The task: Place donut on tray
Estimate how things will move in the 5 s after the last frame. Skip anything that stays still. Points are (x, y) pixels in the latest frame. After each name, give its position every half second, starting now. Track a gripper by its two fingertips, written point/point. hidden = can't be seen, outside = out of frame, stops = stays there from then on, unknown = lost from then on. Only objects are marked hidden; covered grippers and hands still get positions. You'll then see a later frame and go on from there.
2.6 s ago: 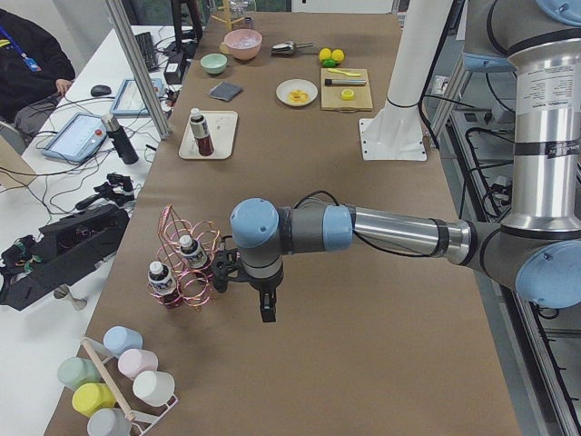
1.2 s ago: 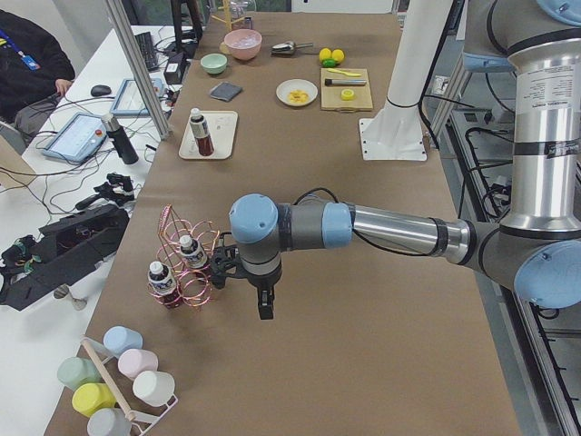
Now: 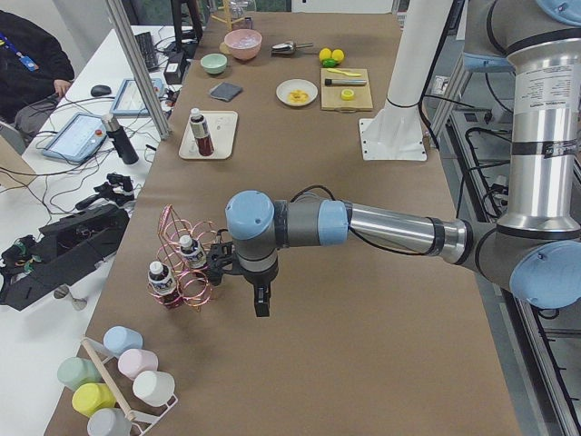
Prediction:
left gripper: (262, 316)/(262, 311) (263, 317)/(263, 311) (261, 316)/(261, 310) (260, 316)/(260, 309) (256, 314)/(257, 308) (254, 314)/(255, 308) (252, 314)/(253, 308) (251, 314)/(252, 307) (249, 313)/(251, 307) (247, 312)/(249, 306) (244, 312)/(246, 305)
right gripper: outside outside outside (297, 41)/(298, 36) (301, 58)/(301, 52) (301, 69)/(301, 63) (300, 79)/(300, 73) (300, 82)/(300, 77) stops

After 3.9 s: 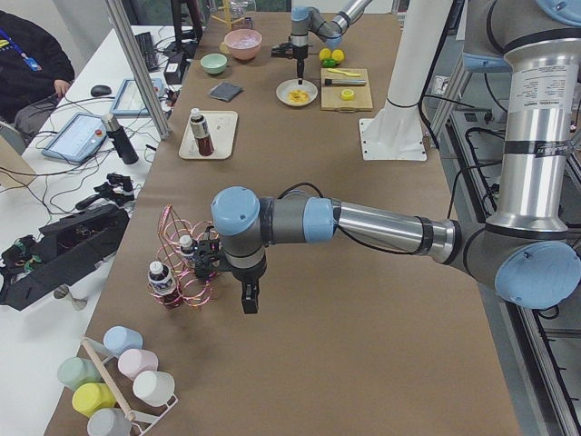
white plate with yellow donut: (297, 93) (297, 92) (297, 92) (274, 90) (248, 87) (230, 97) (218, 105) (217, 111) (216, 117) (215, 122) (215, 123)
left gripper: (250, 313)/(251, 307) (247, 313)/(249, 306) (245, 312)/(246, 305) (239, 310)/(241, 304) (233, 309)/(235, 303) stops
right gripper: (300, 84)/(300, 81) (299, 83)/(299, 80) (298, 81)/(298, 78) (278, 79)/(278, 76) (254, 76)/(255, 74) (237, 85)/(237, 83) (225, 93)/(226, 90) (224, 98)/(225, 95) (221, 101)/(224, 96) (217, 100)/(224, 94) (225, 86)/(233, 81)

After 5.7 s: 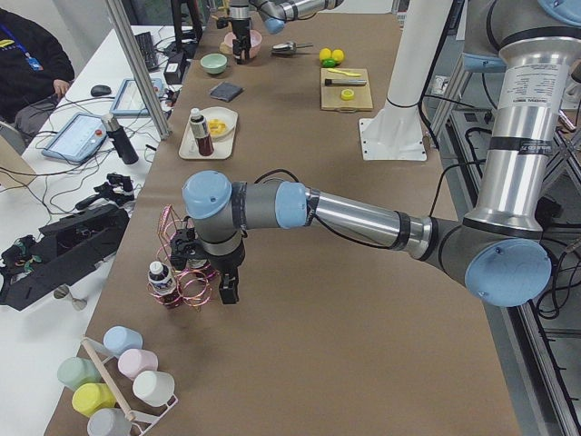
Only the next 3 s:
right gripper: (239, 64)/(247, 59) (271, 43)/(275, 39) outside outside outside outside outside

